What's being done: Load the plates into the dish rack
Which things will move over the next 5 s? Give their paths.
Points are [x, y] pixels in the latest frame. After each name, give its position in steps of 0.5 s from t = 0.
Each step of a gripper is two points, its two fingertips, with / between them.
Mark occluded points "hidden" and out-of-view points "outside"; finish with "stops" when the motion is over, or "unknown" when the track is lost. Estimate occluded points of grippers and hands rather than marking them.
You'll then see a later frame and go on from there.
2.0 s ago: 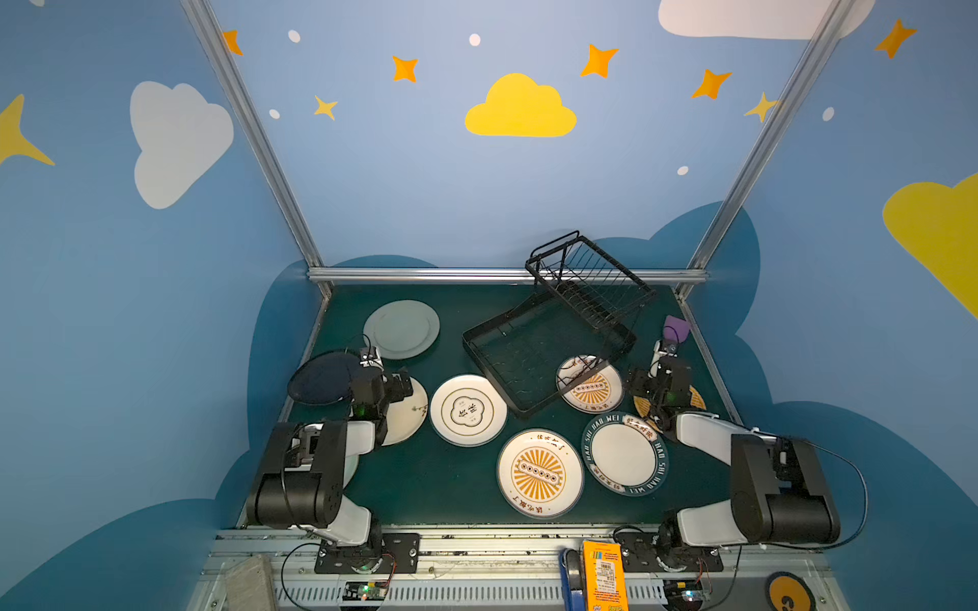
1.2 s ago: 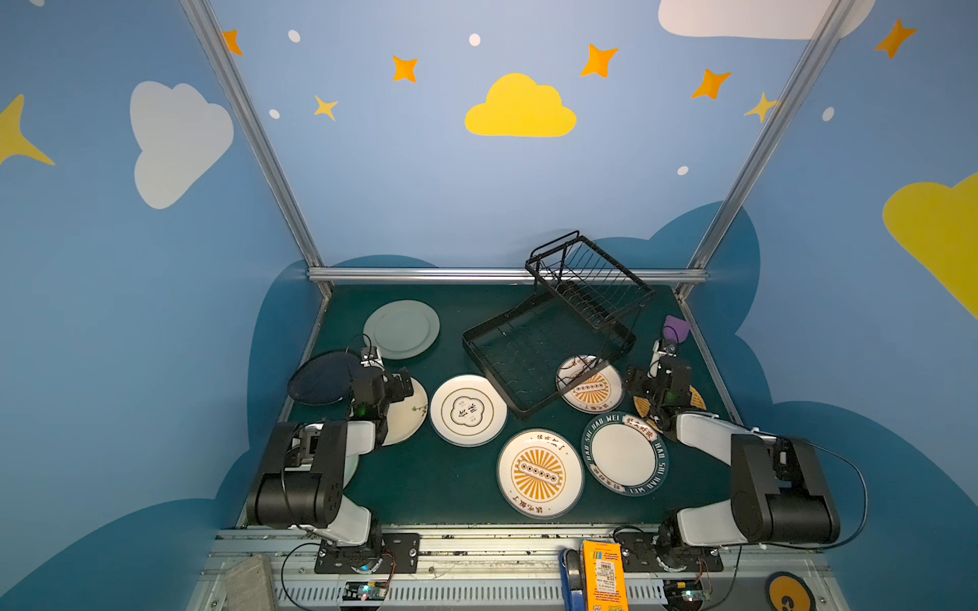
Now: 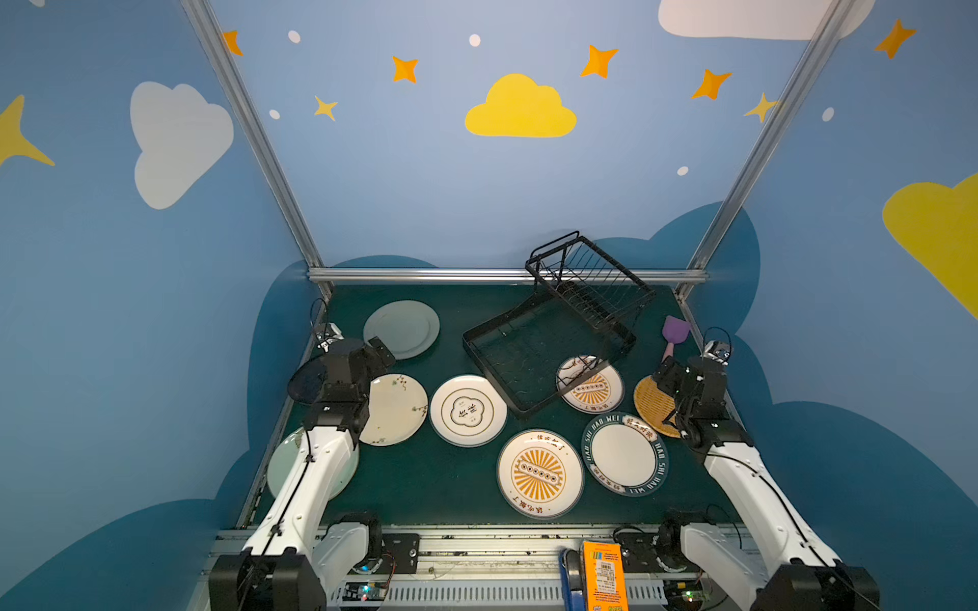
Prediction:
orange woven plate: [669, 405] [669, 405] [669, 405] [669, 405] [669, 405] [666, 397] [663, 390] [654, 392] [636, 383] [590, 383] [564, 380]
left gripper: [335, 338]/[377, 338] [342, 359]/[379, 367] [369, 350]/[399, 365] [402, 344]/[429, 358] [426, 339]/[451, 354] [422, 338]/[448, 352] [418, 337]/[445, 349] [417, 331]/[445, 341] [445, 340]/[470, 354] [496, 358]/[511, 368] [525, 367]/[534, 373]
right gripper: [663, 359]/[703, 362] [654, 379]/[691, 374] [663, 399]/[688, 392] [678, 411]/[696, 407] [694, 415]/[701, 426] [689, 412]/[694, 419] [684, 407]/[687, 412] [679, 401]/[682, 406] [666, 391]/[669, 395] [621, 385]/[624, 390] [596, 379]/[597, 383]

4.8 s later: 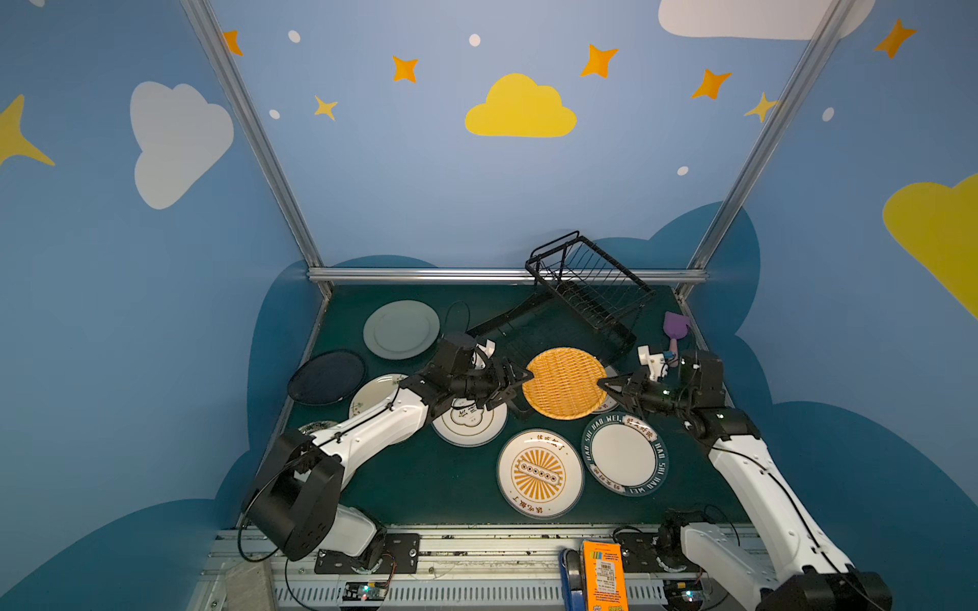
orange woven plate: [565, 383] [562, 377] [558, 371] [515, 359] [470, 315] [480, 251] [530, 225] [553, 223] [559, 226] [561, 230] [564, 234]
left gripper: [523, 368]/[533, 376] [529, 365]/[534, 371] [532, 362]/[533, 367] [489, 356]/[489, 360] [446, 312]/[448, 316] [458, 243]/[463, 246] [513, 215]/[516, 220] [539, 231]/[544, 235] [546, 235]/[550, 240] [550, 239]/[554, 244] [552, 242]/[557, 247]
right gripper: [597, 382]/[599, 386] [594, 375]/[596, 380] [590, 368]/[594, 375] [588, 355]/[596, 370] [577, 364]/[589, 379] [562, 379]/[575, 394] [558, 388]/[567, 402] [556, 391]/[567, 406] stops

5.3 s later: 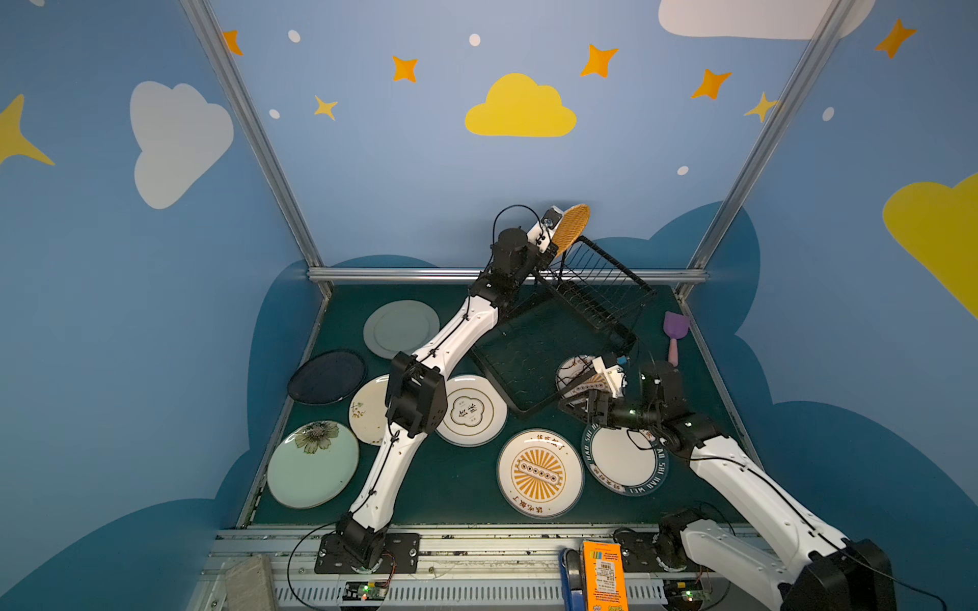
left gripper: [553, 243]/[558, 247] [558, 247]/[562, 252] [562, 250]/[567, 255] [563, 251]/[569, 257] [559, 245]/[576, 260] [548, 230]/[583, 258] [538, 214]/[579, 247] [528, 200]/[571, 237] [536, 190]/[581, 222] [514, 220]/[554, 235] [473, 323]/[493, 331]
right gripper: [558, 396]/[569, 411] [559, 399]/[570, 414] [564, 403]/[574, 418] [564, 403]/[575, 419] [564, 403]/[575, 419] [564, 403]/[575, 419] [565, 403]/[576, 419] [565, 403]/[576, 419] [567, 400]/[578, 415] [574, 396]/[586, 413] [609, 396]/[621, 414]

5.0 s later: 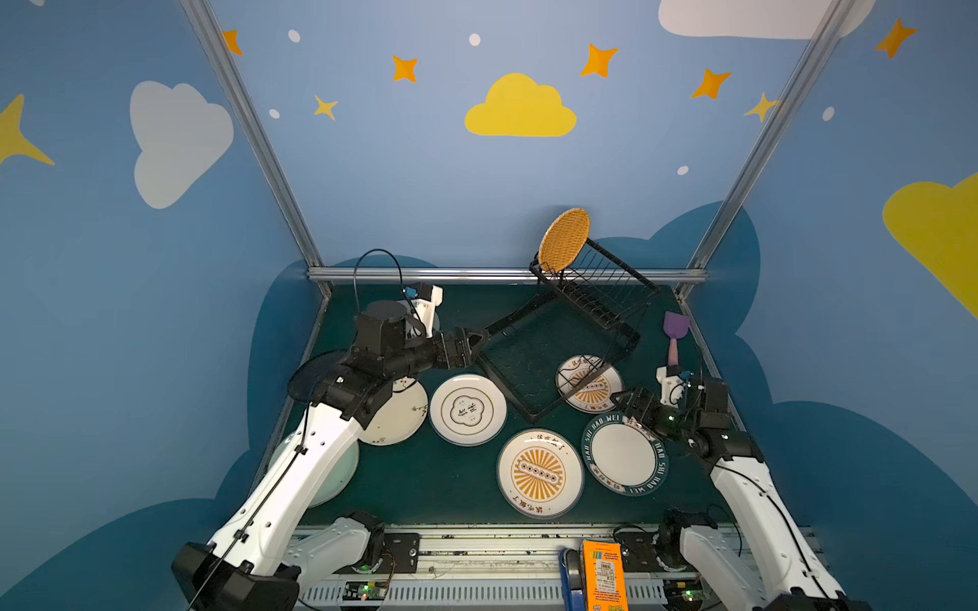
white plate with green lettered rim: [625, 454] [625, 454] [618, 452] [611, 451] [608, 451] [607, 452] [610, 443] [614, 432] [622, 428] [636, 426] [654, 421]
left gripper: [471, 330]/[489, 338] [487, 373]/[497, 385] [485, 370]/[494, 381] [482, 367]/[491, 378] [480, 365]/[489, 375] [477, 362]/[486, 372] [475, 359]/[485, 368] stops
right gripper: [611, 396]/[623, 414] [651, 426]/[657, 445] [652, 432]/[656, 450] [652, 439]/[656, 456] [651, 446]/[654, 462] [648, 454]/[653, 469] [648, 454]/[654, 469] [649, 453]/[656, 467] [653, 451]/[660, 465] [663, 448]/[669, 462] [677, 440]/[683, 456]

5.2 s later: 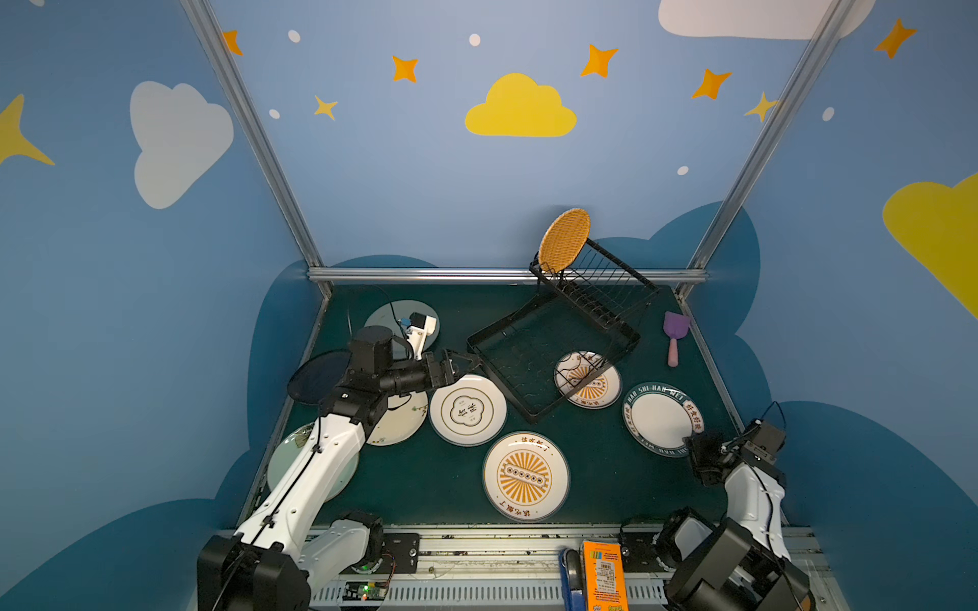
white plate with green lettered rim: [663, 419] [663, 419] [661, 412] [660, 405] [660, 398] [662, 400] [665, 400] [655, 398] [635, 396] [613, 395] [597, 393]
left gripper: [471, 353]/[481, 362] [468, 353]/[480, 362] [464, 352]/[477, 361] [462, 350]/[474, 359] [459, 349]/[472, 359] [456, 347]/[469, 358] [455, 347]/[468, 357] [458, 345]/[471, 355] [488, 351]/[499, 361] [531, 362]/[540, 371] [564, 373]/[569, 380]
right gripper: [683, 437]/[689, 454] [674, 431]/[683, 451] [669, 428]/[677, 446] [666, 424]/[673, 438] [663, 422]/[668, 430] [666, 426]/[670, 432] [670, 427]/[674, 433] [662, 426]/[666, 432] [646, 425]/[650, 431] [629, 424]/[633, 430] [615, 422]/[619, 429]

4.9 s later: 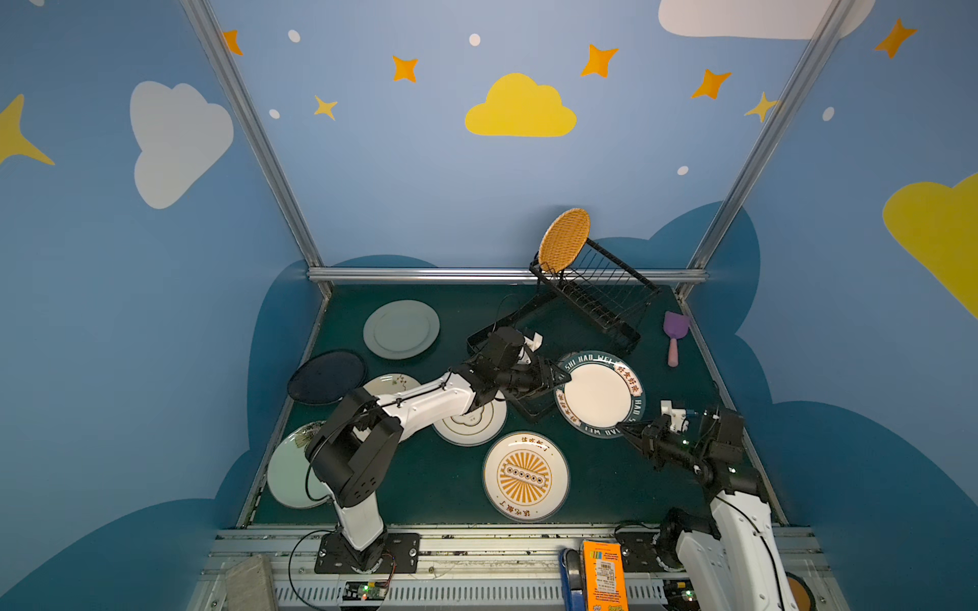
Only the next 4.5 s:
white plate with green lettered rim: [597, 394] [593, 391] [562, 374] [524, 324] [528, 255] [560, 232] [578, 233] [577, 235] [577, 240] [579, 243]
left gripper: [562, 370]/[570, 379] [562, 379]/[562, 384] [530, 371]/[530, 376] [495, 329]/[497, 334] [504, 262]/[508, 267] [541, 244]/[546, 248] [565, 246]/[569, 251] [567, 248]/[571, 253] stops
right gripper: [617, 423]/[620, 429] [610, 416]/[617, 426] [603, 400]/[612, 417] [593, 384]/[602, 407] [580, 386]/[591, 408] [578, 388]/[588, 410] [579, 391]/[589, 413] [579, 394]/[590, 416] stops

